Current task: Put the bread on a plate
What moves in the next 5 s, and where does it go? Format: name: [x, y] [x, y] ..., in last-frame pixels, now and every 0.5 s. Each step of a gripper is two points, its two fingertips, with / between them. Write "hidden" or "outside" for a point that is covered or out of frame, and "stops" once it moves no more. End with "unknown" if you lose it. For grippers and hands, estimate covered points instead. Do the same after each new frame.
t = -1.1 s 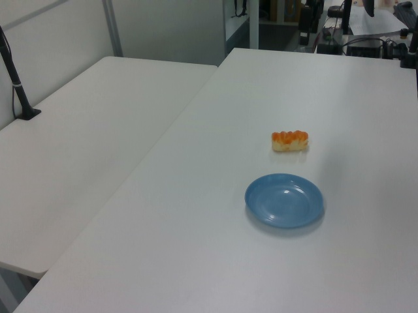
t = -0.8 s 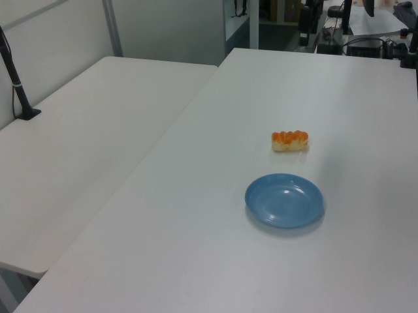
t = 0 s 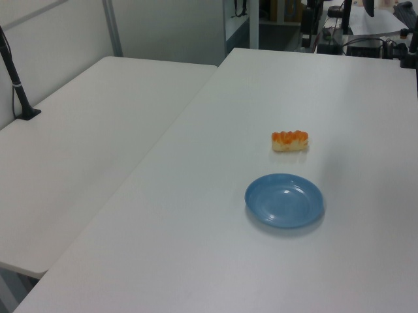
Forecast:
gripper: [313, 35]/[306, 46] [314, 35]/[307, 47] [314, 35]/[307, 47] [314, 36]/[307, 48] [310, 58]/[304, 71] [308, 76]/[307, 91] [303, 100]/[307, 116] [296, 116]/[301, 132] [291, 125]/[296, 141] [293, 136]/[297, 148] [290, 137]/[291, 142]

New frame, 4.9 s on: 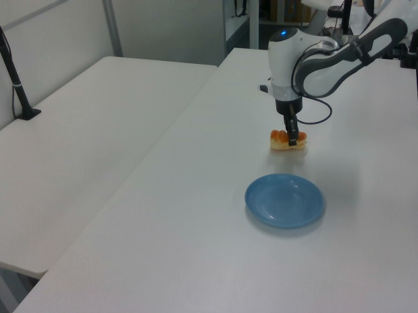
bread loaf: [288, 140] [288, 119] [297, 84] [307, 90] [304, 130] [293, 171] [287, 186] [290, 196] stops
gripper: [292, 139]/[293, 144] [293, 119]/[293, 125] [300, 75]/[298, 80] [315, 95]/[314, 100] [308, 130]/[307, 136] [297, 171]/[296, 177] [291, 185]/[289, 192] [291, 176]/[285, 199] [292, 111]/[284, 132] [319, 32]/[310, 49] [328, 18]/[316, 31]

